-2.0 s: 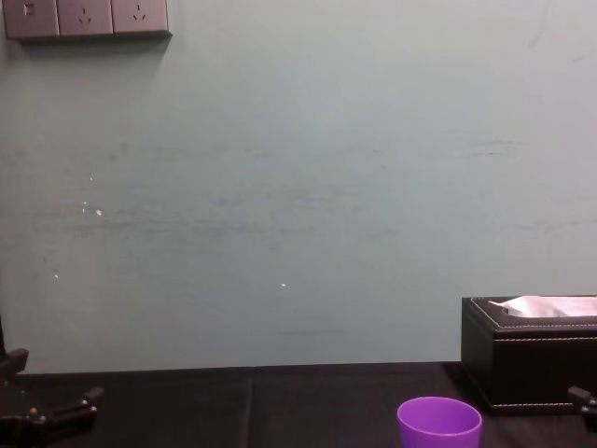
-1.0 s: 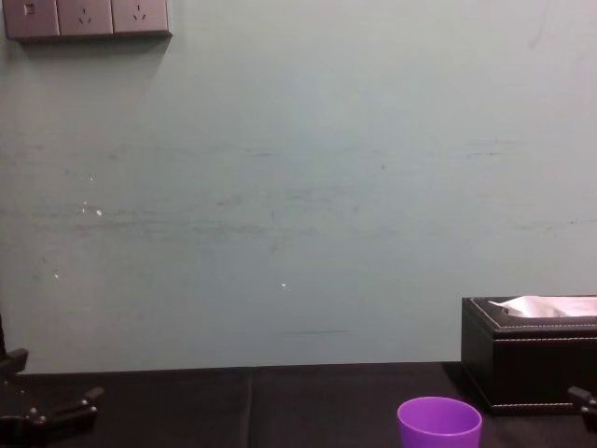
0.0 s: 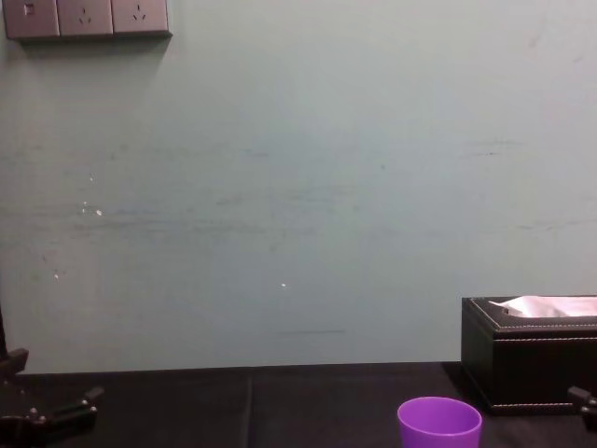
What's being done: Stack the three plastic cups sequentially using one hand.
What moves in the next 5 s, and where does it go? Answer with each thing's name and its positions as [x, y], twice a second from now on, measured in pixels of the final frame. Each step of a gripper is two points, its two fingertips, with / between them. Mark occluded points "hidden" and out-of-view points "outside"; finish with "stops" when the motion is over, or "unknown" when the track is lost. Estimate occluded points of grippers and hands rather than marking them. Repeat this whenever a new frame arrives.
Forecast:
right gripper: [572, 395]/[595, 369] [572, 395]/[595, 369] [593, 377]/[595, 355] outside outside outside outside outside outside outside outside

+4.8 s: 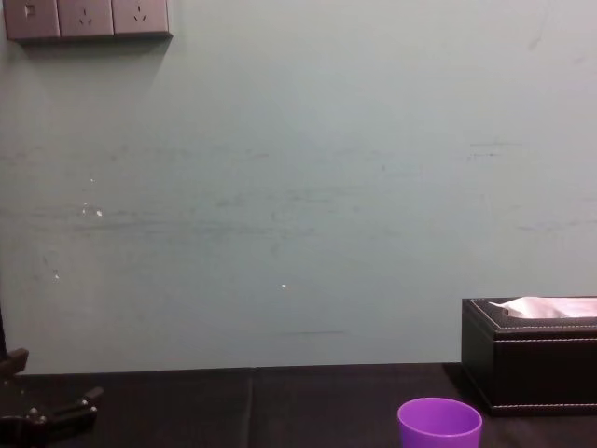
green plastic cup: hidden hidden hidden [509, 424] [427, 371] [360, 368] [338, 382] [334, 393] [332, 398] [330, 404] [330, 412]
right gripper: outside outside outside [476, 446]/[535, 413] [398, 382]/[453, 354] [331, 375]/[384, 348] [308, 394]/[362, 363] [304, 411]/[359, 377] [303, 420]/[357, 385] [302, 431]/[355, 395] [302, 446]/[354, 414]

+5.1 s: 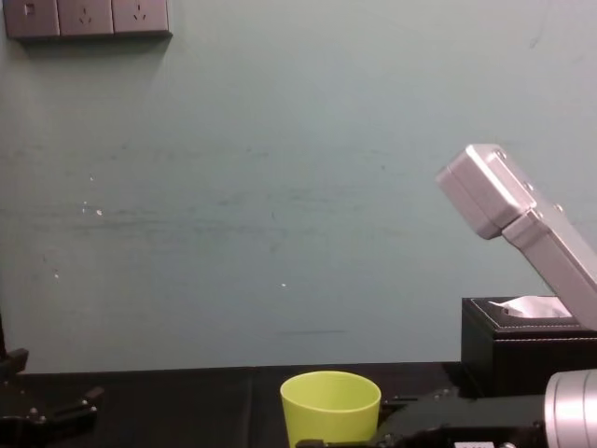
green plastic cup: [330, 413] [330, 413] [335, 442] stops
right gripper: [302, 446]/[354, 418] [302, 446]/[354, 417] [295, 446]/[367, 412] [309, 404]/[381, 358] [387, 383]/[462, 343] [474, 446]/[551, 413] [476, 446]/[550, 446] [435, 446]/[509, 445] [424, 446]/[498, 442] [412, 446]/[487, 441] [402, 446]/[476, 438]

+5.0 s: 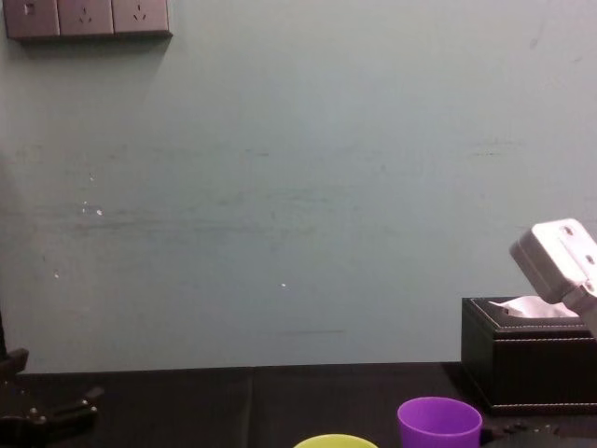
purple plastic cup: [439, 426] [439, 426] [439, 426] [441, 426] [441, 422] [443, 388] [436, 327] [405, 325] [379, 353] [363, 377] [352, 386]
right gripper: [403, 446]/[477, 439] [394, 446]/[468, 435] [394, 446]/[465, 432] [403, 446]/[460, 434] [409, 446]/[457, 432] [411, 396]/[459, 376] [404, 324]/[454, 308] [373, 319]/[427, 303] [346, 349]/[401, 327] [330, 377]/[385, 351] [319, 388]/[373, 361]

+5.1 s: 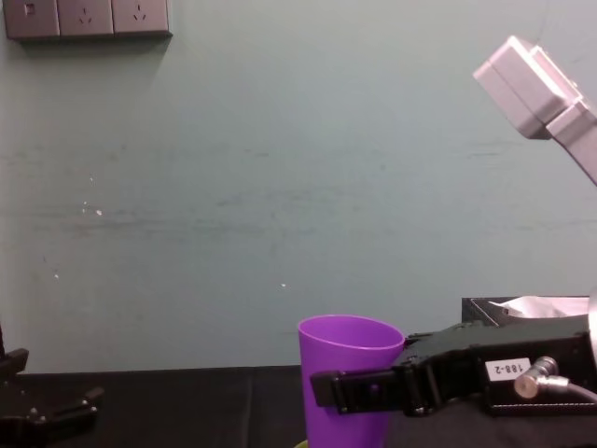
purple plastic cup: [349, 387] [342, 393] [338, 401] [337, 412] [336, 424] [336, 436] stops
right gripper: [316, 389]/[370, 362] [310, 400]/[364, 371] [306, 418]/[359, 385] [303, 431]/[360, 396] [299, 440]/[363, 402] [295, 446]/[367, 407] [310, 408]/[382, 371] [366, 367]/[444, 345] [419, 400]/[502, 378] [422, 410]/[505, 385] [424, 417]/[507, 390]

